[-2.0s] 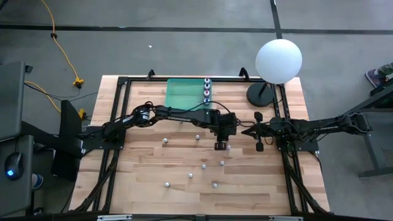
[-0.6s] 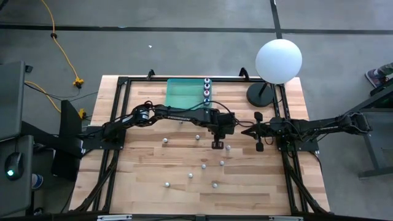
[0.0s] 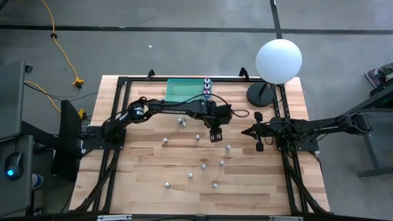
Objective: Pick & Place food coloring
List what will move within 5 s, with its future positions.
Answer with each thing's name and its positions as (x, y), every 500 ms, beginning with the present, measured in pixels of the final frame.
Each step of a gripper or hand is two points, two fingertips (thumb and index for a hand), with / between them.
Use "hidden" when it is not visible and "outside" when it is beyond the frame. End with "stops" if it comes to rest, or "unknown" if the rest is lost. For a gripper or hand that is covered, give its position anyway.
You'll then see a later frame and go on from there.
left gripper: (212, 120)/(211, 115) (203, 114)/(201, 110) (197, 115)/(196, 110) (191, 115)/(190, 110) (184, 116)/(184, 110) (176, 118)/(177, 112) (176, 119)/(177, 113) (176, 120)/(177, 114) (176, 122)/(177, 116) (177, 122)/(179, 116) (179, 123)/(180, 118)

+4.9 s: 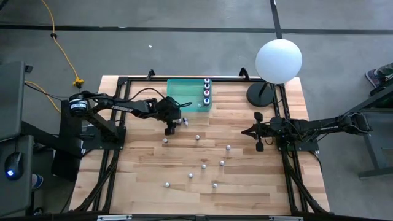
food coloring bottle with white cap: (181, 120) (181, 120) hidden hidden hidden hidden (199, 99) stops
left gripper: (179, 123)/(181, 117) (179, 123)/(180, 118) (179, 114)/(180, 110) (179, 105)/(180, 101) (186, 99)/(187, 95) (195, 97)/(196, 93) (197, 100)/(199, 97) (198, 102)/(200, 98) (198, 103)/(200, 98) (197, 102)/(200, 96) (195, 98)/(197, 92)

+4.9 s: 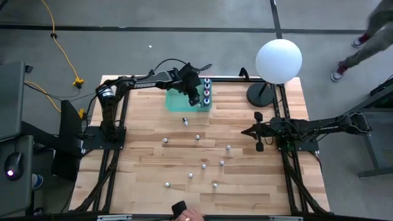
left gripper: (196, 98)/(198, 91) (189, 98)/(191, 92) (182, 98)/(184, 93) (180, 102)/(183, 98) (180, 108)/(185, 106) (181, 112)/(187, 111) (180, 111)/(186, 110) (183, 113)/(189, 111) (187, 119)/(193, 116) (183, 121)/(189, 118) (183, 123)/(189, 120)

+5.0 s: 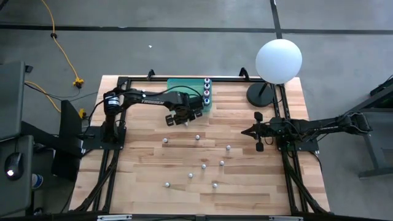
dark blue food coloring bottle: (185, 122) (185, 122) (185, 122) (185, 122) (189, 122) (194, 121) (198, 119) (200, 107) (198, 89) (193, 87) (193, 92)
left gripper: (183, 123)/(189, 120) (183, 124)/(189, 121) (183, 124)/(188, 121) (184, 124)/(187, 122) (188, 124)/(192, 121) (192, 124)/(197, 121) (197, 122)/(201, 119) (199, 109)/(203, 107) (198, 91)/(201, 89) (193, 90)/(196, 87) (193, 95)/(196, 92)

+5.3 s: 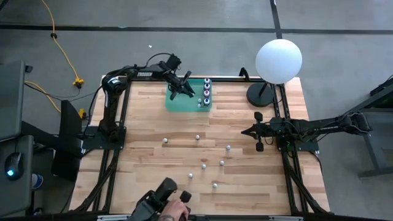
dark blue food coloring bottle: (192, 95) (194, 96) (195, 98) (196, 98) (199, 96) (201, 95) (195, 98) (195, 99) (195, 102) stops
left gripper: (192, 97)/(195, 94) (193, 99)/(196, 95) (194, 100)/(197, 97) (195, 101)/(198, 97) (198, 98)/(201, 95) (201, 97)/(203, 94) (194, 100)/(196, 97) (195, 102)/(197, 99) (194, 105)/(197, 102) stops
human hand: (171, 206)/(187, 214) (172, 206)/(189, 214) (173, 206)/(190, 215) (175, 206)/(191, 215) (177, 210)/(194, 216) (178, 216)/(193, 217) (174, 216)/(188, 217) (174, 217)/(189, 218) (175, 218)/(188, 219) stops

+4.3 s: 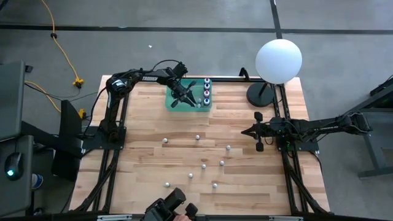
left gripper: (193, 107)/(196, 104) (194, 107)/(197, 104) (194, 107)/(197, 104) (194, 107)/(197, 104) (196, 105)/(200, 102) (200, 99)/(203, 96) (202, 95)/(204, 92) (202, 93)/(204, 90) (197, 90)/(199, 87) (183, 85)/(187, 83) (169, 81)/(174, 79)

